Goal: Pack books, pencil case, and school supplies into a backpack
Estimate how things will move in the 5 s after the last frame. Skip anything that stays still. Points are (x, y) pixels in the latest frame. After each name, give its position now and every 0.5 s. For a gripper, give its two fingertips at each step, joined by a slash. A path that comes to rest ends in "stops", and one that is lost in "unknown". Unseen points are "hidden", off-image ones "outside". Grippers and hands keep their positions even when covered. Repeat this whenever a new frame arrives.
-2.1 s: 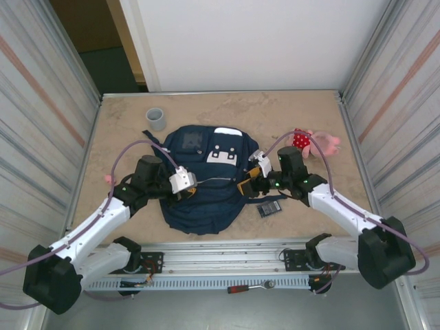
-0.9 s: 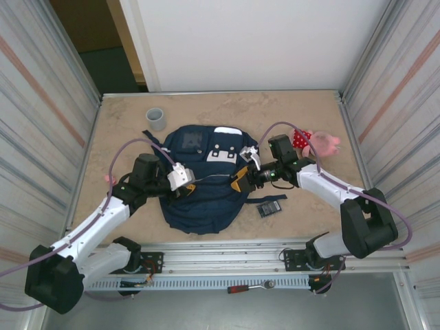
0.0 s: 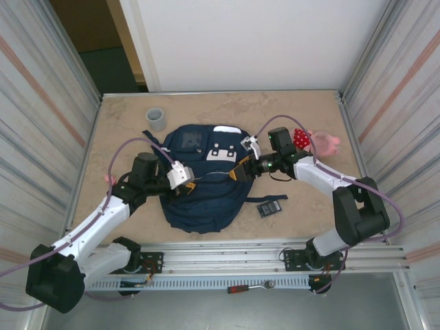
navy blue backpack: (206, 177) (206, 177) (206, 177) (206, 177) (207, 177) (208, 177) (210, 177) (213, 175) stops
robot's left gripper: (194, 183)/(194, 183) (193, 182)/(194, 183) (193, 182)/(194, 183) (193, 182)/(194, 183) (194, 181)/(194, 182) (193, 182)/(194, 182) (202, 180)/(202, 180) (207, 177)/(208, 177) (208, 175)/(209, 175) (211, 175)/(212, 176) (212, 177)/(212, 178)
robot's right gripper: (230, 173)/(235, 167) (231, 179)/(234, 175) (229, 180)/(231, 176) (229, 179)/(230, 178) (229, 180)/(230, 180) (230, 184)/(230, 184) (236, 173)/(237, 173) (225, 181)/(225, 181) (214, 176)/(221, 176) (224, 164)/(233, 169) (226, 157)/(234, 167)

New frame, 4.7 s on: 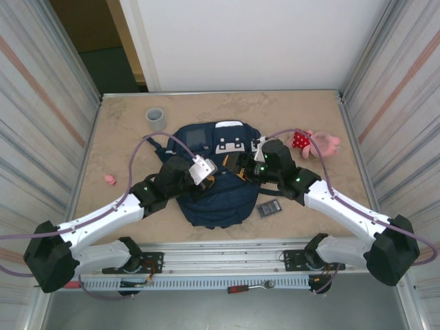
robot's left gripper: (212, 176)/(212, 177) (211, 178)/(212, 179) (210, 179)/(211, 180) (211, 181)/(211, 181) (210, 183)/(210, 184) (196, 180)/(207, 187) (206, 194)/(219, 193) (220, 194)/(229, 188) (221, 192)/(230, 185) (221, 190)/(223, 188) (218, 189)/(219, 188)
robot's right gripper: (225, 161)/(234, 168) (226, 156)/(234, 167) (226, 156)/(234, 167) (229, 155)/(235, 167) (239, 163)/(239, 164) (236, 165)/(236, 166) (235, 165)/(236, 166) (235, 165)/(236, 166) stops

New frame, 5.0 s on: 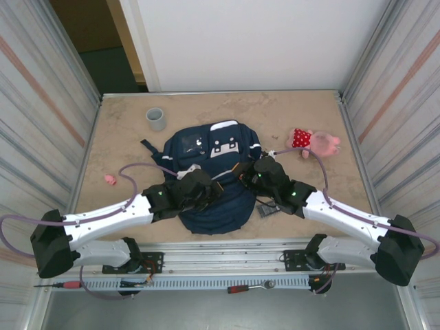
robot's left gripper: (218, 190)/(219, 188) (200, 195)/(200, 195) (202, 196)/(202, 196) (188, 187)/(188, 186) (187, 188)/(187, 188) (184, 181)/(184, 181) (181, 176)/(183, 176) (178, 174)/(178, 174) (160, 173)/(172, 171) (177, 164)/(191, 174) (195, 167)/(204, 187)
robot's right gripper: (234, 168)/(235, 169) (244, 164)/(245, 165) (230, 167)/(233, 172) (237, 162)/(238, 163) (222, 163)/(229, 171) (223, 162)/(223, 162) (223, 158)/(224, 158) (224, 158)/(225, 158) (224, 154)/(225, 155) (208, 156)/(209, 157) (207, 155)/(207, 156)

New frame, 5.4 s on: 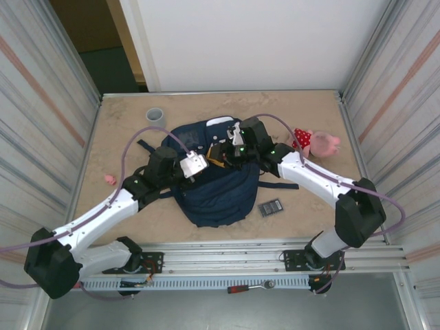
small black calculator: (271, 208) (271, 208) (271, 208) (272, 208) (280, 206) (280, 206) (279, 204) (277, 202) stops
robot's left gripper: (198, 165)/(198, 165) (194, 161)/(194, 162) (194, 161)/(194, 162) (194, 161)/(194, 162) (194, 161)/(194, 162) (194, 161)/(194, 161) (194, 160)/(194, 161) (193, 159)/(193, 160) stops
robot's right gripper: (207, 155)/(210, 157) (266, 177)/(281, 186) (270, 206)/(285, 214) (264, 212)/(279, 219) (279, 207)/(295, 215) (278, 200)/(294, 213) (278, 194)/(291, 209) (273, 186)/(285, 199) (269, 188)/(286, 195) (265, 200)/(284, 205) (269, 201)/(282, 205)

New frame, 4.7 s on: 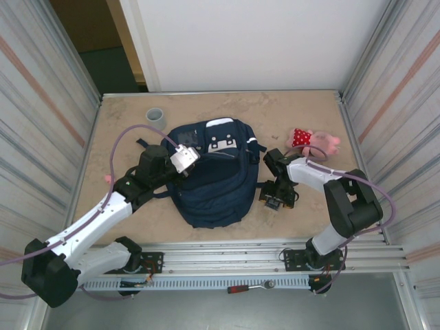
small black calculator: (274, 201) (278, 199) (265, 162) (234, 171) (213, 175) (208, 172) (202, 169) hidden hidden hidden hidden
robot's left gripper: (190, 159)/(190, 159) (190, 159)/(190, 159) (191, 159)/(191, 160) (194, 162)/(195, 162) (196, 162)/(197, 162) (196, 161)/(196, 161) (197, 164)/(197, 165) (206, 188)/(207, 195) (178, 154)/(191, 168) (150, 155)/(166, 159) (151, 156)/(166, 160)
robot's right gripper: (265, 200)/(283, 205) (269, 201)/(282, 204) (258, 167)/(269, 168) (225, 182)/(230, 169) (215, 178)/(217, 164) (215, 177)/(218, 159) (224, 171)/(232, 155) (241, 168)/(253, 155) (226, 183)/(233, 167) (212, 205)/(209, 187) (211, 195)/(209, 187)

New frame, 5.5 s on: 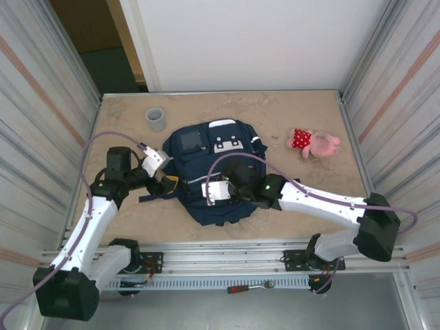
robot's left gripper: (165, 165)/(176, 178) (182, 178)/(185, 195) (189, 179)/(190, 190) (191, 184)/(191, 185) (195, 191)/(195, 192) (195, 189)/(196, 190) (195, 188)/(196, 189) (195, 188)/(195, 188) (195, 191)/(196, 192) (198, 194)/(200, 197) (202, 194)/(204, 196)
robot's right gripper: (218, 184)/(218, 182) (226, 185)/(226, 184) (226, 186)/(226, 184) (226, 182)/(226, 180) (223, 178)/(224, 177) (239, 171)/(253, 166) (247, 174)/(257, 183) (242, 172)/(247, 178) (245, 173)/(245, 174) (243, 173)/(243, 173) (241, 168)/(243, 173)

